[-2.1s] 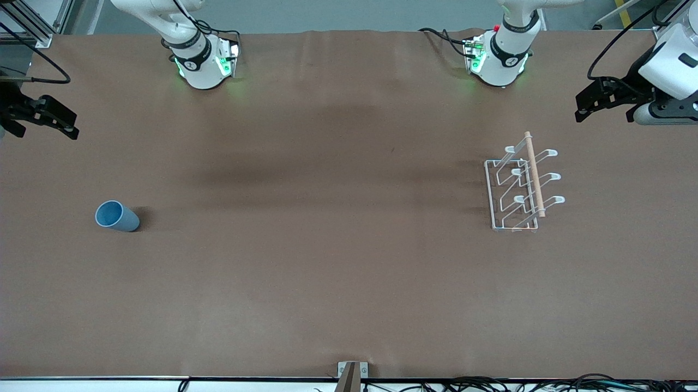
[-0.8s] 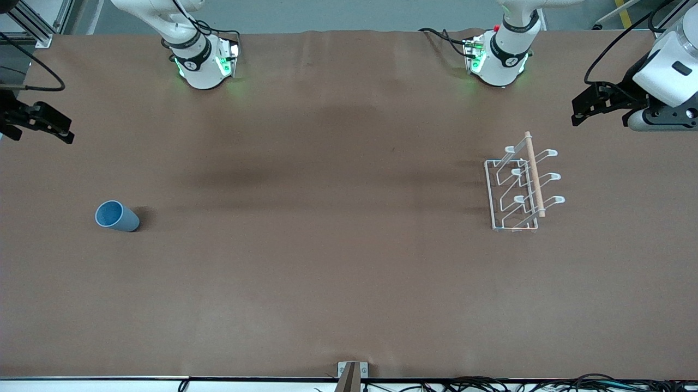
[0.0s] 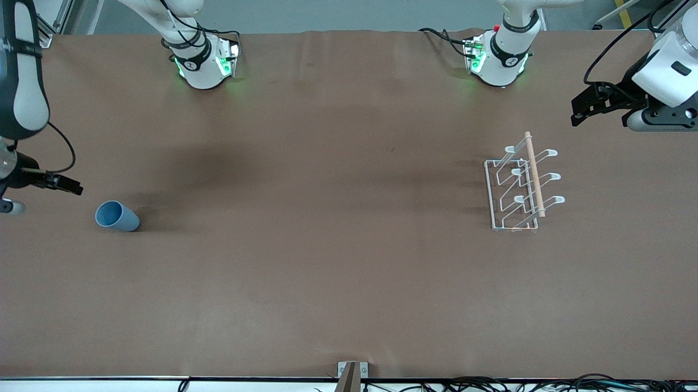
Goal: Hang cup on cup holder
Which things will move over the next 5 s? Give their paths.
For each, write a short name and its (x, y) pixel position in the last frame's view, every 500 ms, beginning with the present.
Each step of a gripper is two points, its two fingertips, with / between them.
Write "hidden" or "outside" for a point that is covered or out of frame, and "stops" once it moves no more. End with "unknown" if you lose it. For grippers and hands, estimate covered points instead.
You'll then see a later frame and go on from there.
blue cup: (117, 216) (117, 216) (117, 216) (117, 216) (118, 218) (116, 216) (151, 187) (232, 147) (303, 124) (340, 115) (353, 116)
robot's left gripper: (575, 122)/(621, 123) (574, 123)/(621, 123) (574, 123)/(621, 123) (572, 123)/(619, 124) (572, 123)/(619, 124) (572, 123)/(619, 124) (572, 124)/(619, 124) (570, 123)/(617, 124) (544, 124)/(588, 129) (451, 106)/(493, 126) (416, 80)/(451, 110)
robot's right gripper: (45, 185)/(78, 191) (69, 200)/(97, 205) (75, 207)/(102, 211) (85, 212)/(107, 216) (101, 216)/(104, 216) (96, 215)/(97, 215) (129, 190)/(131, 190) (219, 149)/(221, 148) (286, 129)/(287, 128) (340, 126)/(341, 125) (352, 134)/(353, 133)

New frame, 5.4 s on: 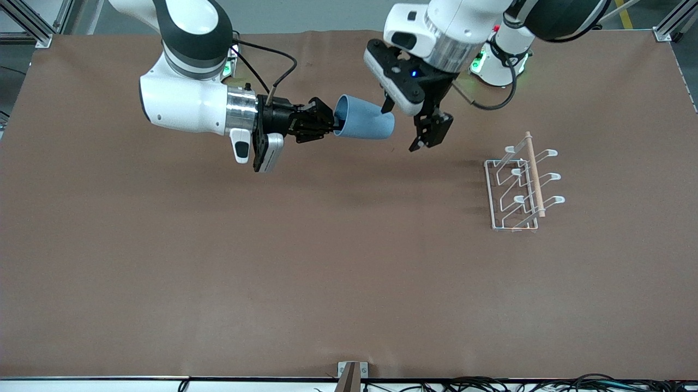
blue cup: (363, 118) (363, 117) (363, 117) (361, 117) (360, 120) (359, 122) (359, 123) (372, 134) (431, 154) (500, 153) (547, 167)
robot's left gripper: (386, 112)/(413, 147) (375, 105)/(397, 142) (376, 92)/(391, 131) (368, 102)/(378, 142) (362, 108)/(370, 146) (357, 112)/(364, 146) (357, 114)/(362, 147) (369, 123)/(376, 155) (429, 142)/(438, 172) (502, 139)/(514, 168) (550, 157)/(564, 185)
robot's right gripper: (349, 128)/(350, 126) (347, 126)/(348, 125) (348, 125)/(349, 124) (348, 126)/(349, 125) (347, 128)/(348, 127) (347, 129)/(348, 128) (346, 129)/(350, 124) (324, 146)/(338, 127) (262, 172)/(278, 154) (161, 162)/(184, 145) (60, 150)/(102, 136)

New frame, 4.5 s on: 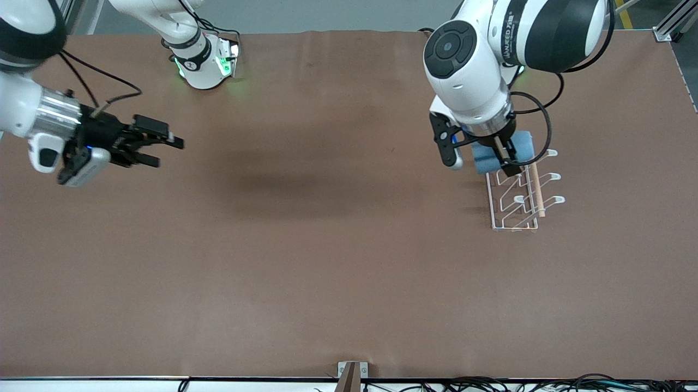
blue cup: (503, 152) (549, 167) (546, 178) (540, 187) (536, 193) (531, 197) (514, 202) (508, 204) stops
robot's left gripper: (504, 139)/(516, 168) (550, 158)/(564, 186) (548, 167)/(559, 194) (541, 177)/(549, 203) (540, 181)/(546, 207) (540, 185)/(545, 210) (535, 185)/(541, 214) (522, 184)/(534, 213) (490, 179)/(517, 202) (475, 178)/(513, 189) (504, 170)/(550, 175)
robot's right gripper: (158, 161)/(181, 144) (56, 149)/(99, 135) (17, 148)/(66, 136) (22, 134)/(71, 133) (18, 129)/(67, 129) (20, 129)/(68, 130) (27, 133)/(75, 133) stops

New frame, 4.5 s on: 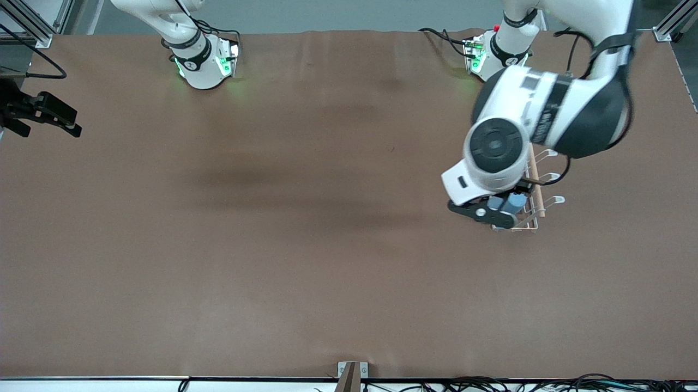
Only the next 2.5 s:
robot's left gripper: (475, 178)/(514, 189) (506, 169)/(552, 174) (542, 158)/(592, 160) (566, 131)/(616, 130) (566, 116)/(613, 113) (567, 118)/(613, 116)

